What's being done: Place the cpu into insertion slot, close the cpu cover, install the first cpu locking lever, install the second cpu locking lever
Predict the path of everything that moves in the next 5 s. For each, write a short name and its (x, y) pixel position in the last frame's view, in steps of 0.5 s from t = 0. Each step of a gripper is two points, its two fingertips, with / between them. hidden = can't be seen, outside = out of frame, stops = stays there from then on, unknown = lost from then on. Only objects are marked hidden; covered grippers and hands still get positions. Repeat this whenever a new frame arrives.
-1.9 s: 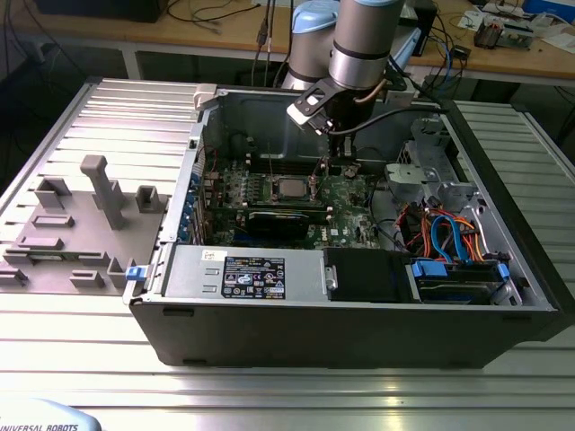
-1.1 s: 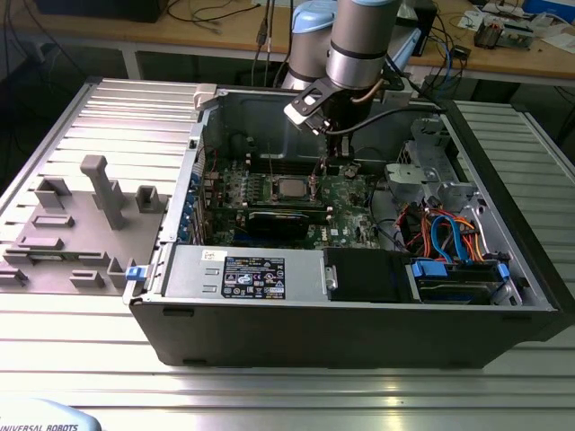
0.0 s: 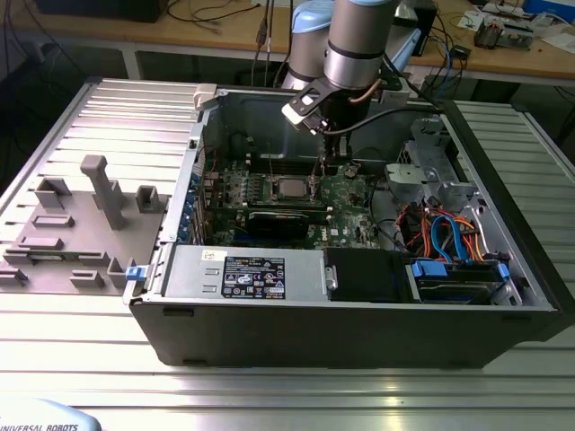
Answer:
metal CPU socket cover: (314, 177) (314, 177) (313, 177) (313, 177) (313, 177) (312, 177) (312, 177) (312, 177) (300, 180) (292, 187) (292, 187)

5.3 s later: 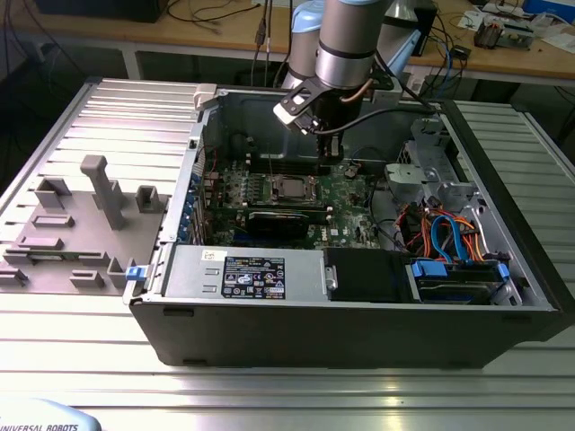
gripper: (322, 173)/(322, 173) (319, 173)/(319, 173) (316, 175)/(316, 174) (315, 175)/(315, 174) (315, 175)/(315, 174) (314, 175)/(314, 175) (307, 179)/(307, 179) (292, 182)/(292, 182) (285, 183)/(285, 183) (281, 184)/(281, 184) (280, 185)/(280, 185)

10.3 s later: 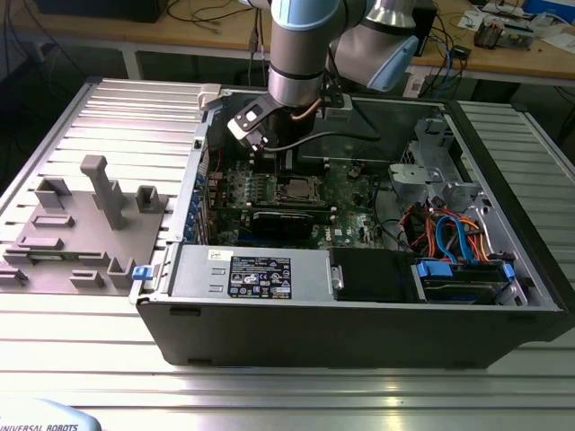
gripper: (283, 182)/(283, 182) (282, 185)/(282, 184) (281, 187)/(281, 186) (281, 186)/(281, 186) (281, 184)/(281, 184) (286, 184)/(286, 184) (294, 184)/(294, 184) (297, 185)/(297, 184) stops

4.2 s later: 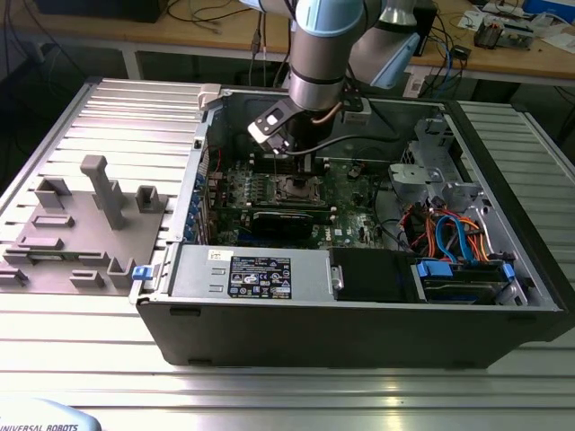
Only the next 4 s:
gripper: (299, 185)/(299, 184) (299, 185)/(299, 184) (299, 185)/(299, 184) (300, 182)/(300, 182) (300, 179)/(300, 179) (300, 177)/(300, 177) (301, 172)/(301, 172) (303, 167)/(303, 167) (304, 162)/(304, 162)

